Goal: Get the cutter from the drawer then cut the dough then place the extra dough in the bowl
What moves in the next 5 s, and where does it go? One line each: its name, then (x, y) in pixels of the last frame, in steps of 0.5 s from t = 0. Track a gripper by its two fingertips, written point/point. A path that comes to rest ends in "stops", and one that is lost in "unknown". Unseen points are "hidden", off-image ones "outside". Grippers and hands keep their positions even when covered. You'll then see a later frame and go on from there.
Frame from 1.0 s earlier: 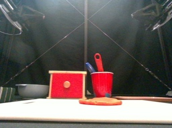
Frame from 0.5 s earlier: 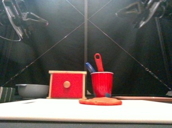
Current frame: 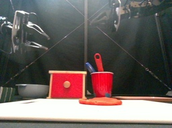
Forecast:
red drawer with wooden knob: (67, 86) (67, 86) (67, 86) (67, 86) (67, 86) (67, 86) (66, 85) (66, 85) (65, 85) (64, 85) (62, 85)
left gripper: (49, 39)/(48, 49) (57, 53)/(53, 63) (64, 67)/(57, 75) (69, 76)/(61, 84) (70, 80)/(62, 87) (71, 82)/(62, 89) (70, 83)/(62, 89) (69, 83)/(62, 88) (68, 82)/(61, 87) (67, 82)/(59, 87) (65, 82)/(57, 87)
right gripper: (90, 24)/(91, 25) (77, 47)/(79, 47) (71, 64)/(73, 64) (71, 70)/(73, 71) stops

